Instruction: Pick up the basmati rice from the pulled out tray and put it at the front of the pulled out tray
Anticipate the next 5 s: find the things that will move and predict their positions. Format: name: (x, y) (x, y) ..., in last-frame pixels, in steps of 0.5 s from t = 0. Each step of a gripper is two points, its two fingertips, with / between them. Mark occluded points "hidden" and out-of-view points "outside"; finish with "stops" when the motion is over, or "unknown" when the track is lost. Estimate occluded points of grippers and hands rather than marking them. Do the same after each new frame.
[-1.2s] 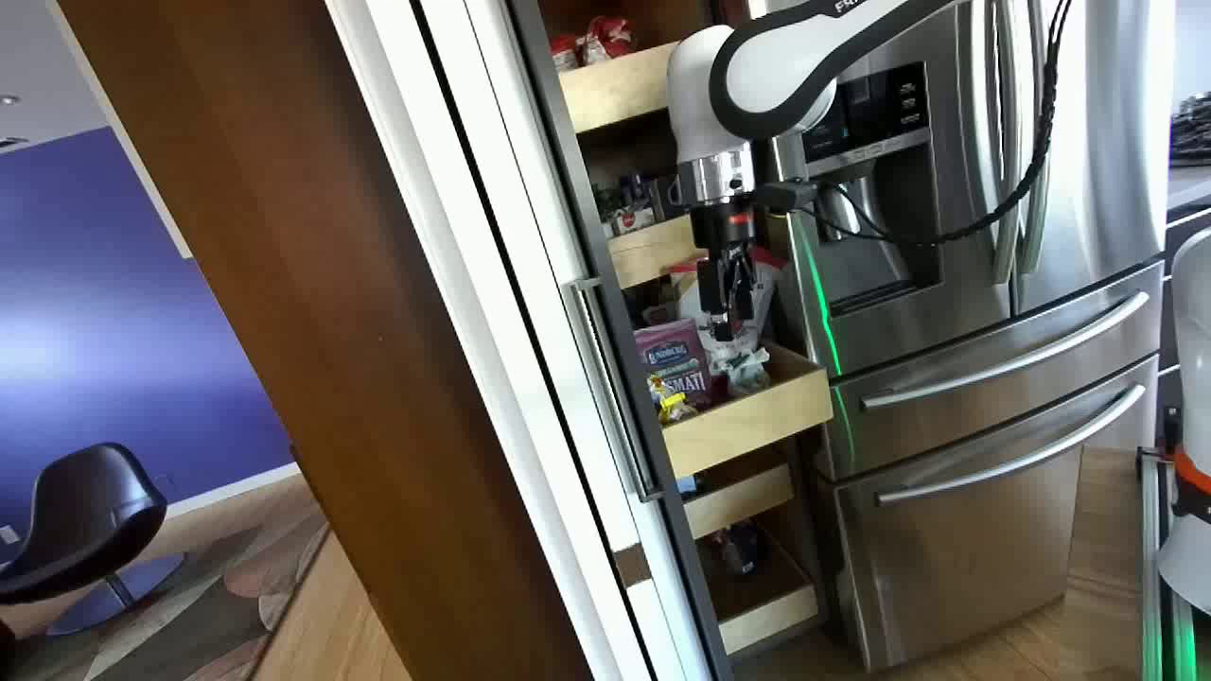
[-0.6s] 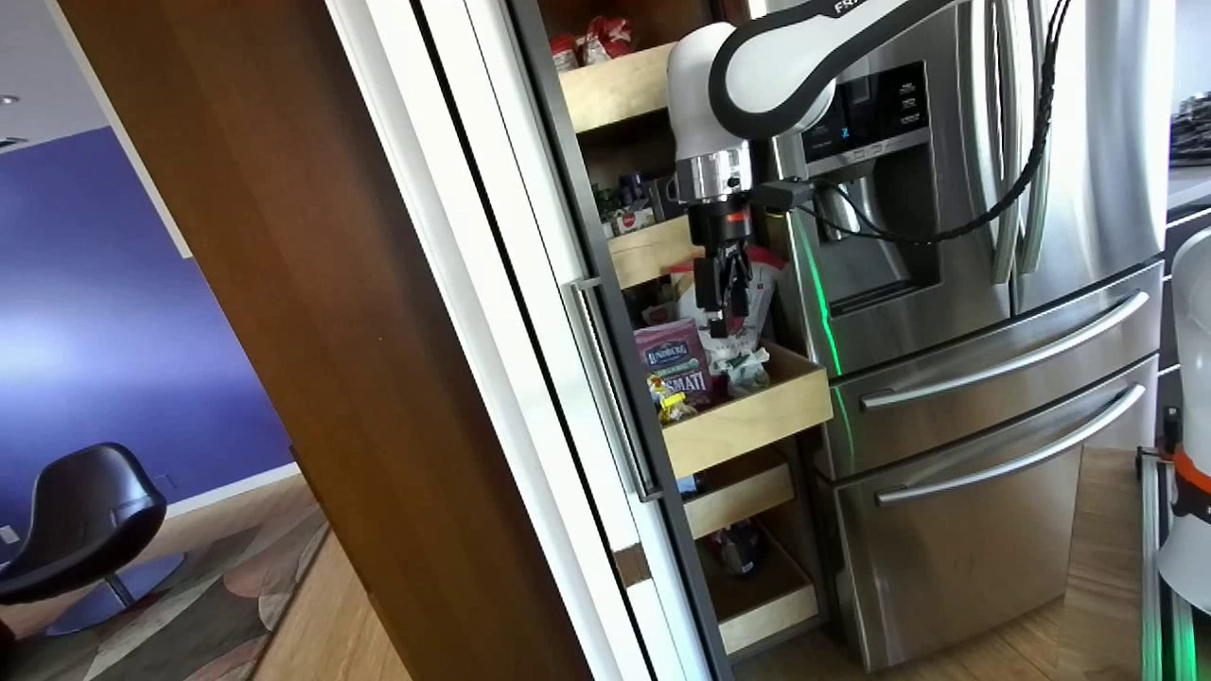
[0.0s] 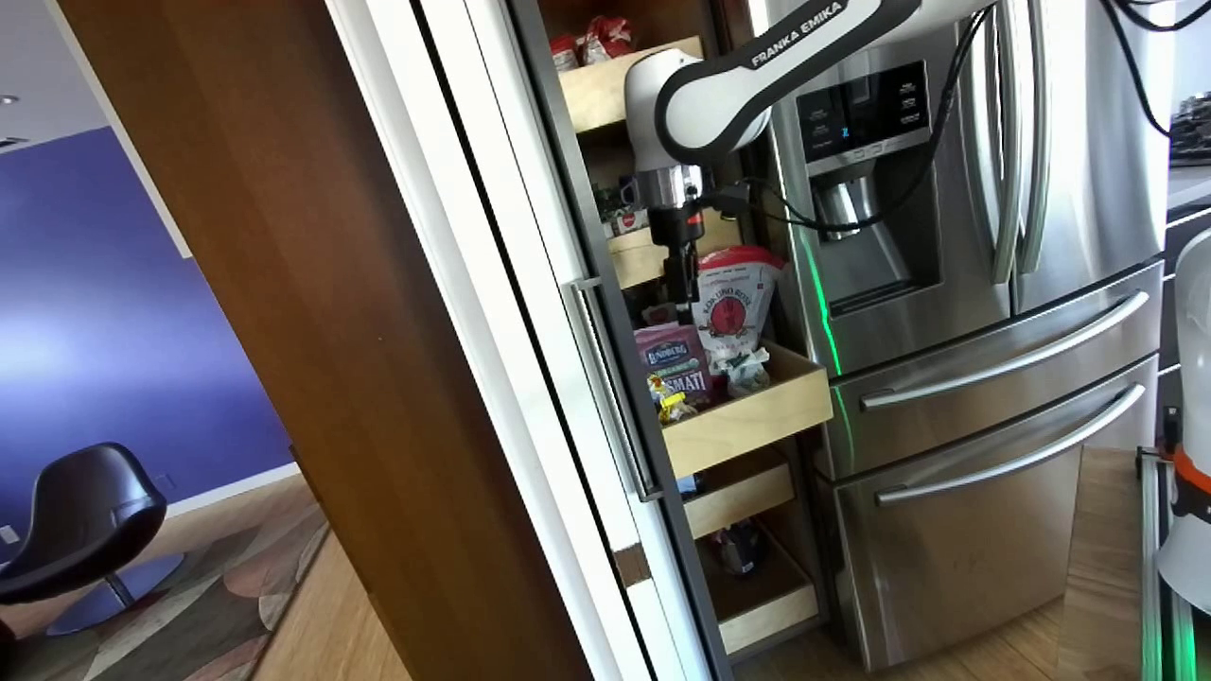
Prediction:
maroon basmati rice bag: (674, 367) (674, 367) (674, 367) (674, 367) (674, 367) (674, 367) (674, 367) (674, 367) (674, 363) (671, 350) (680, 323)
gripper: (694, 302)/(688, 323) (675, 291)/(678, 309) (670, 288)/(672, 306) (674, 295)/(676, 314) (670, 314)/(677, 332) (661, 319)/(670, 338) (663, 334)/(668, 345) (663, 337)/(663, 338) (664, 336)/(664, 337) (657, 311)/(657, 312) (665, 278)/(665, 279)

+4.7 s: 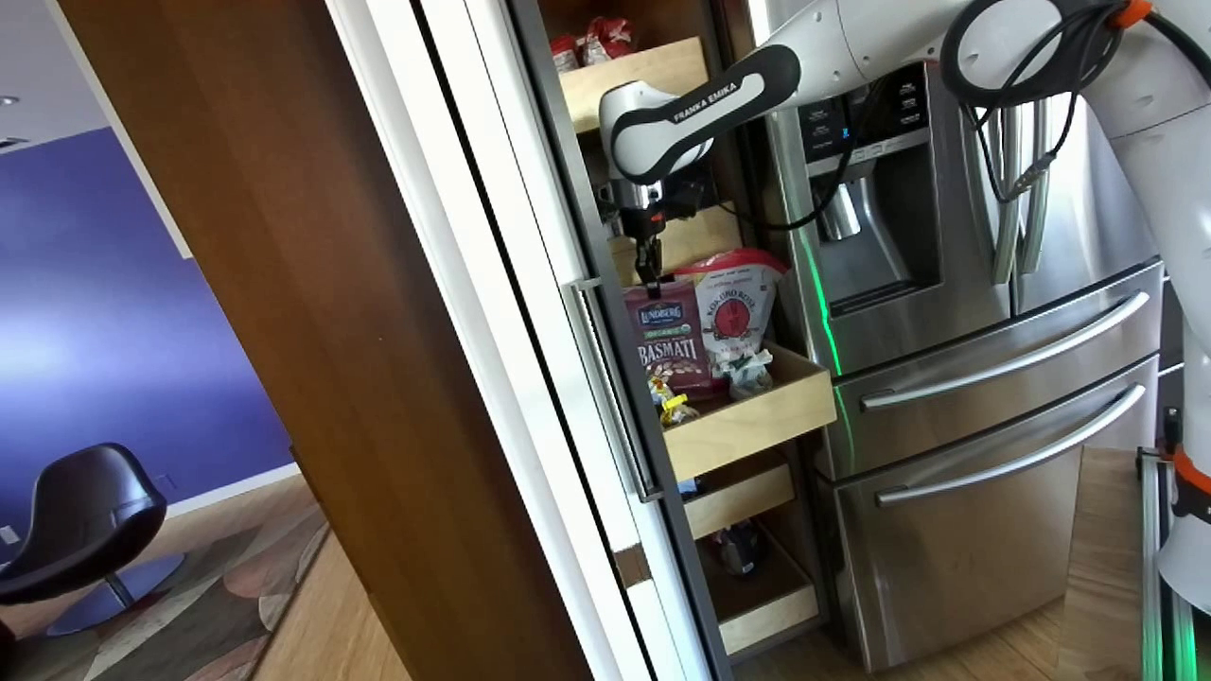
maroon basmati rice bag: (668, 339) (691, 310) (716, 302) (735, 311) (751, 328) (758, 339) (749, 345) (758, 352) (763, 358) stops
gripper: (658, 296)/(657, 296) (677, 265)/(677, 266) (701, 256)/(702, 256) (716, 266)/(717, 266) (730, 283)/(730, 284) (737, 298)/(737, 298) (732, 305)/(732, 305) (740, 314)/(740, 314) (751, 324)/(752, 324) (751, 326)/(751, 326) (734, 312)/(738, 313)

